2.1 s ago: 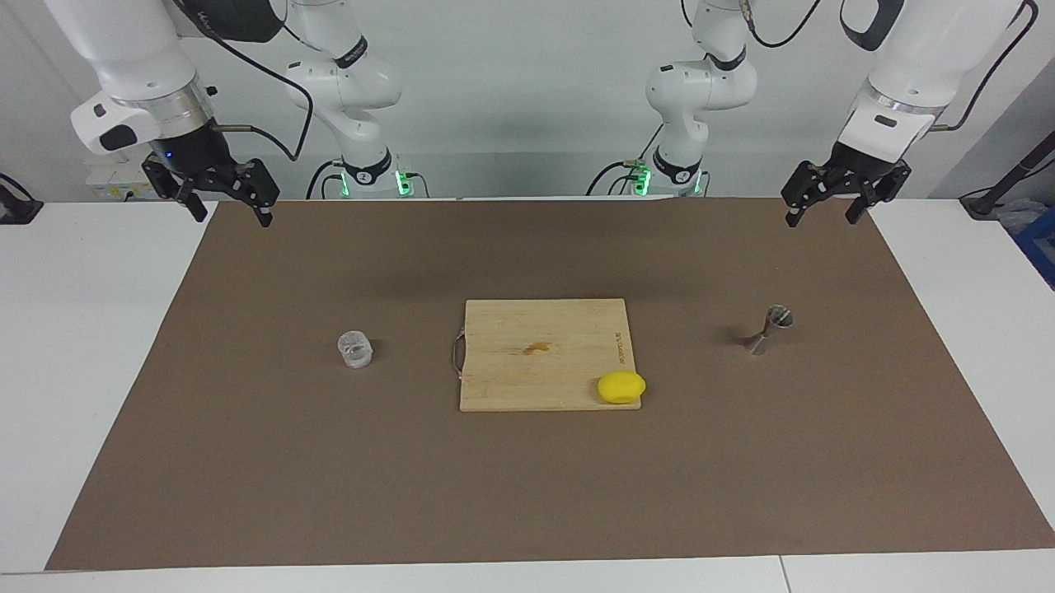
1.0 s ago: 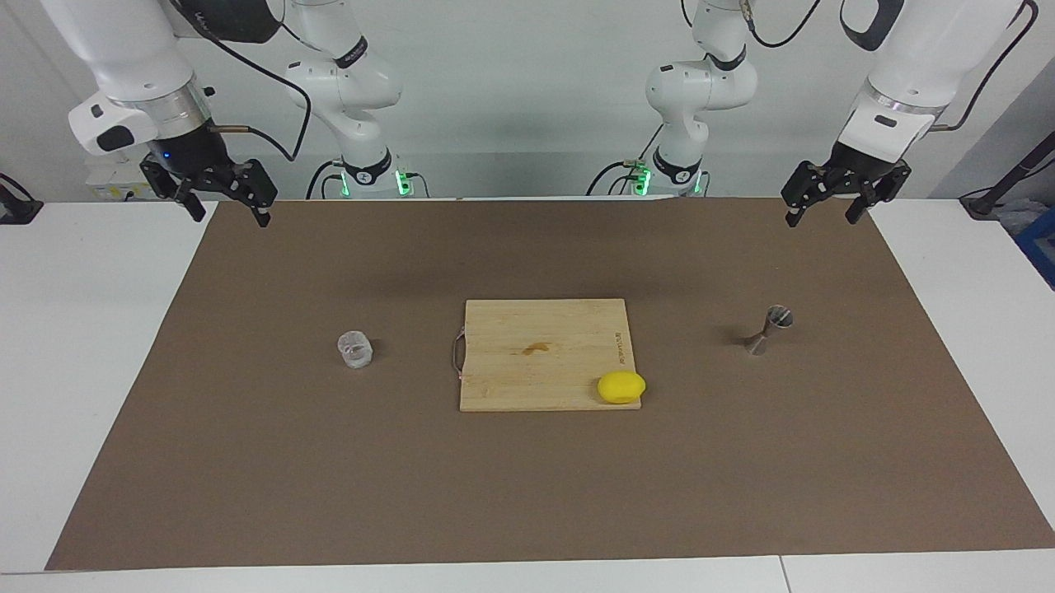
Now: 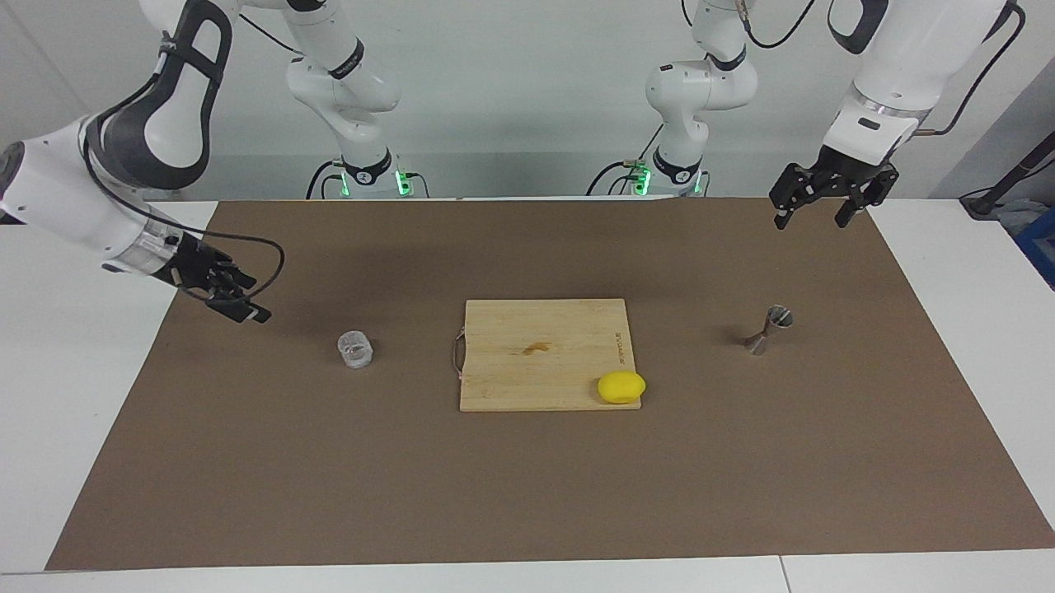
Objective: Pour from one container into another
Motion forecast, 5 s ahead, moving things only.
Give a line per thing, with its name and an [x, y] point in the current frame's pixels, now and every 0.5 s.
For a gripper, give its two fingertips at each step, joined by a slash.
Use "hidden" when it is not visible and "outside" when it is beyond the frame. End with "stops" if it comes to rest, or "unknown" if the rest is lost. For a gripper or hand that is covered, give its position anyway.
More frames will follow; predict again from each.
robot's left gripper: [784, 224]/[840, 221] [776, 221]/[831, 219] [789, 245]/[837, 252] [797, 271]/[837, 299] [804, 274]/[832, 318] [805, 277]/[825, 324] [794, 285]/[814, 328] [783, 291]/[806, 332] [769, 293]/[792, 332] [762, 294]/[784, 332] [761, 296]/[781, 330]
robot's right gripper: [255, 287]/[268, 319] [299, 318]/[287, 363] [330, 325]/[318, 369] [348, 329]/[336, 371] [365, 334]/[352, 376] [365, 335]/[354, 375] [368, 338]/[359, 372] [370, 345]/[365, 367] [363, 350]/[357, 372] [364, 337]/[356, 360] [381, 320]/[374, 344]

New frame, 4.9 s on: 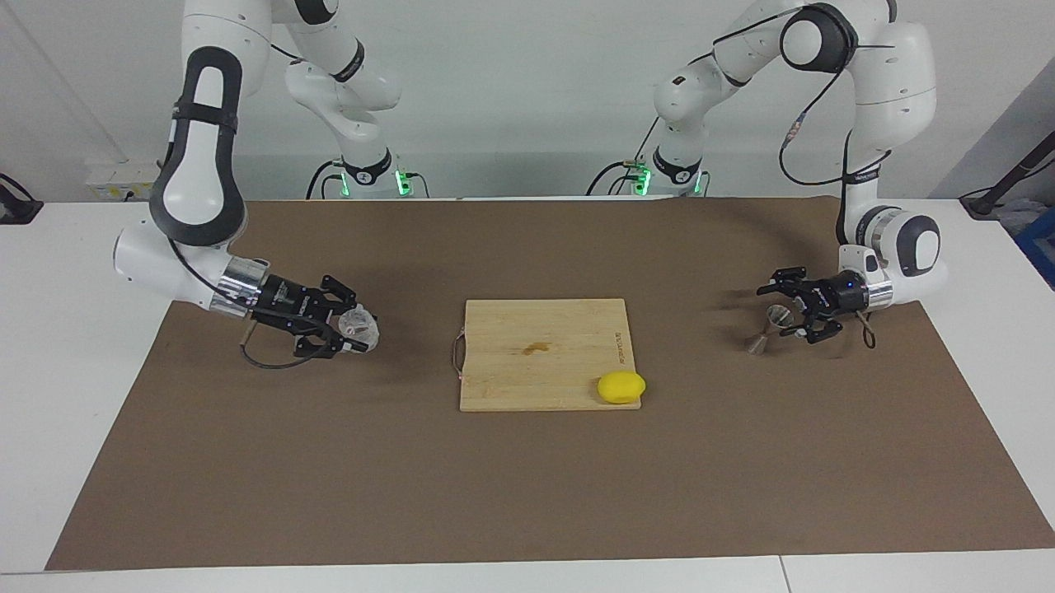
small clear cup: [359, 331] [373, 325] [374, 324] [372, 323] [365, 316] [365, 311] [368, 312] [372, 313] [381, 312] [409, 307] [430, 300]
metal jigger: [768, 329] [765, 328] [765, 328] [742, 321] [693, 317] [632, 322] [569, 327] [535, 325] [531, 330] stops
robot's left gripper: [761, 294]/[783, 331] [762, 303]/[774, 325] [756, 305]/[768, 326] [737, 295]/[747, 318] [689, 294]/[698, 318] [617, 303]/[627, 328] [561, 305]/[571, 329] [523, 304]/[534, 327] [519, 314]/[530, 336] [519, 316]/[531, 338] [522, 307]/[545, 346]
robot's right gripper: [379, 321]/[372, 345] [391, 317]/[385, 342] [391, 317]/[384, 342] [388, 317]/[382, 342] [381, 309]/[375, 334] [385, 305]/[379, 330] [382, 305]/[377, 330] [387, 307]/[381, 332] [399, 307]/[393, 332] [423, 302]/[418, 328] [447, 293]/[445, 318]

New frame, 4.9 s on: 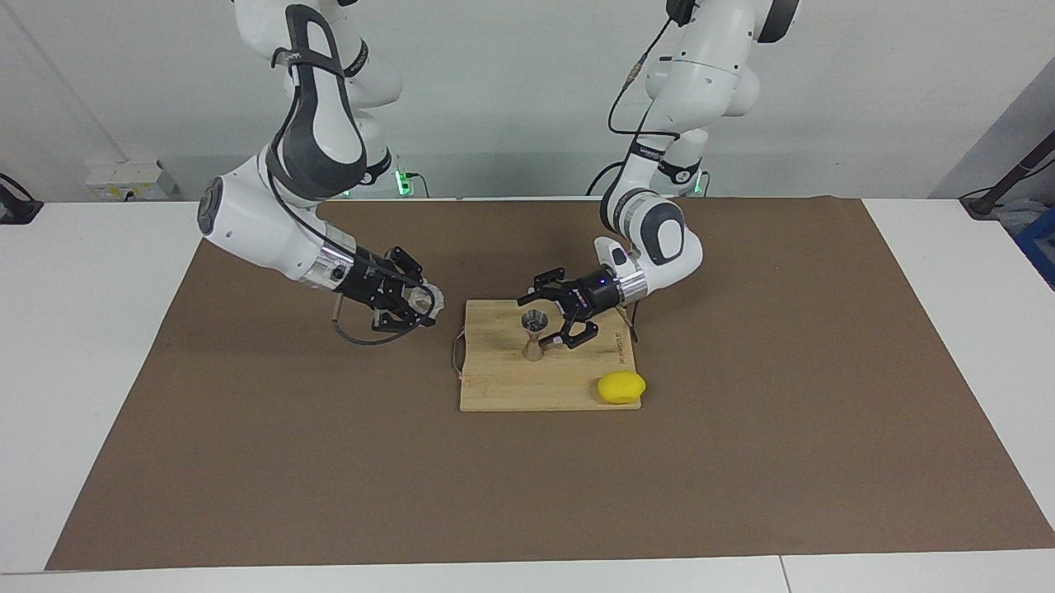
small clear cup: [425, 301] [459, 294] [476, 304] [490, 303] [491, 297] [486, 298] [498, 301] [509, 297] stops
robot's left gripper: [522, 307]/[544, 346] [535, 306]/[557, 345] [584, 304]/[607, 343] [650, 292]/[672, 329] [721, 270]/[741, 304] [783, 263]/[799, 296] [829, 243]/[845, 280] [813, 224]/[837, 266] [782, 203]/[828, 237] [774, 198]/[830, 214] [773, 194]/[829, 204]
robot's right gripper: [444, 295]/[442, 319] [466, 291]/[465, 315] [484, 305]/[480, 328] [495, 302]/[491, 325] [493, 292]/[493, 315] [488, 296]/[485, 320] [500, 302]/[495, 326] [512, 298]/[509, 321] stops

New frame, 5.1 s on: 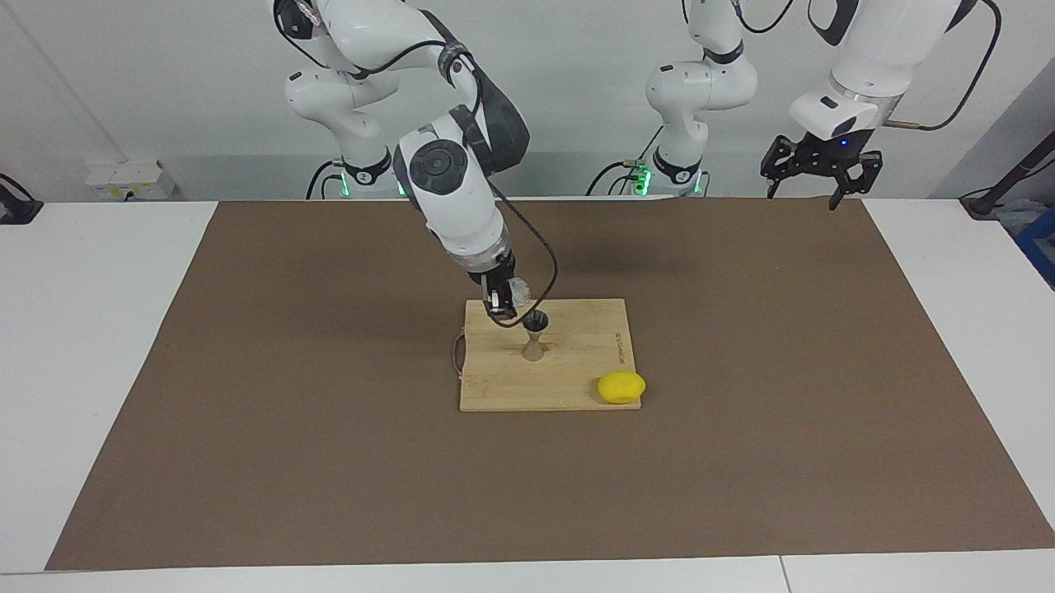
robot's left gripper: [774, 195]/[831, 204] [775, 192]/[833, 202] [772, 193]/[829, 201] [773, 199]/[830, 207] [777, 224]/[834, 231] [765, 226]/[823, 231] [767, 227]/[824, 232] [776, 231]/[833, 235] stops

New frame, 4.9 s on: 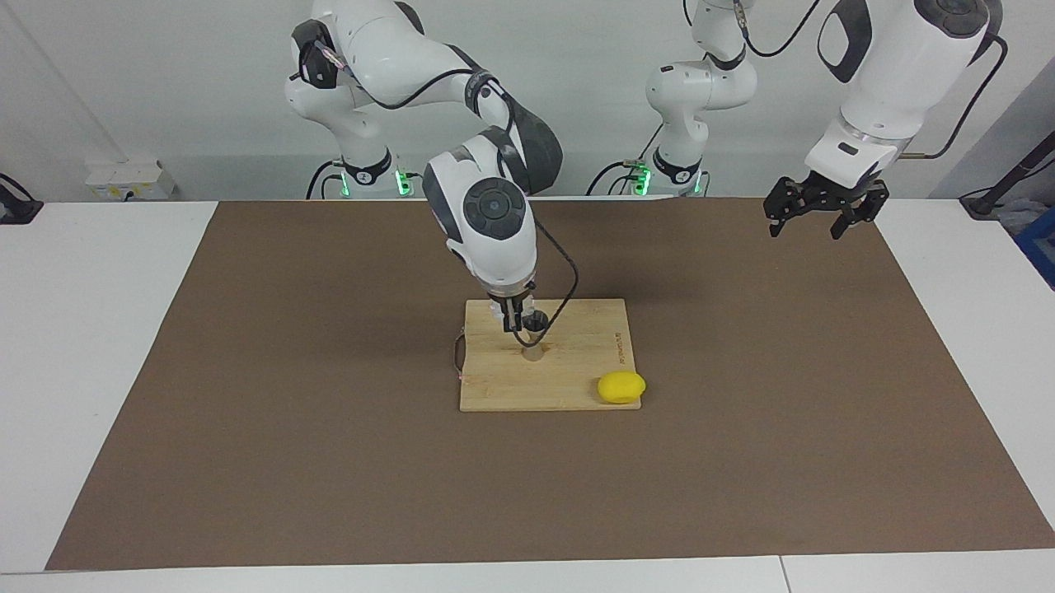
small clear cup: [518, 308] [521, 308] [521, 307] [521, 306] [521, 307] [521, 309] [522, 311] [513, 312] [461, 322] [395, 329] [376, 337]
robot's right gripper: [516, 296]/[517, 321] [517, 296]/[519, 321] [516, 296]/[518, 320] [515, 295]/[517, 319] [516, 295]/[518, 319] [516, 297]/[518, 321] [522, 302]/[523, 327] [518, 305]/[518, 331] [468, 317]/[467, 345] [403, 322]/[402, 349] [392, 331]/[387, 357]

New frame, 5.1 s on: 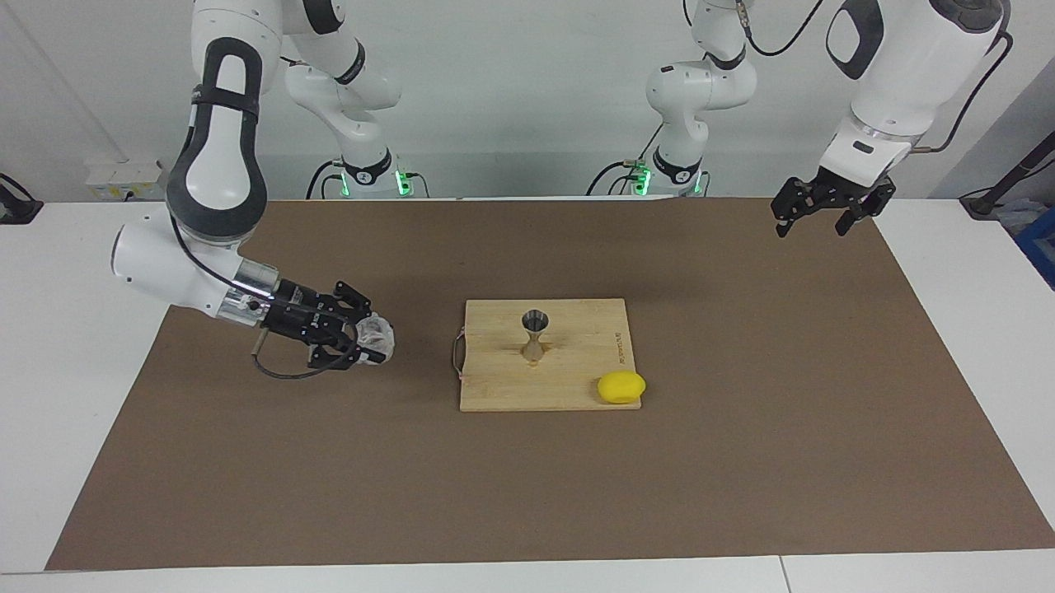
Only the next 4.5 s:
small clear cup: [374, 338] [365, 350] [379, 356] [377, 356] [366, 353] [356, 351] stops
robot's left gripper: [784, 232]/[839, 230] [789, 232]/[843, 229] [796, 229]/[851, 226] [795, 229]/[850, 225] [803, 216]/[858, 213] [802, 215]/[858, 212] [801, 215]/[857, 212] [797, 215]/[853, 212] [793, 217]/[849, 215] [787, 217]/[842, 216]
robot's right gripper: [391, 332]/[386, 358] [383, 345]/[372, 369] [400, 351]/[392, 374] [394, 349]/[387, 371] [378, 348]/[370, 369] [371, 346]/[364, 367] [370, 349]/[363, 369] [371, 348]/[364, 369] [371, 336]/[358, 374] [352, 325]/[347, 361]

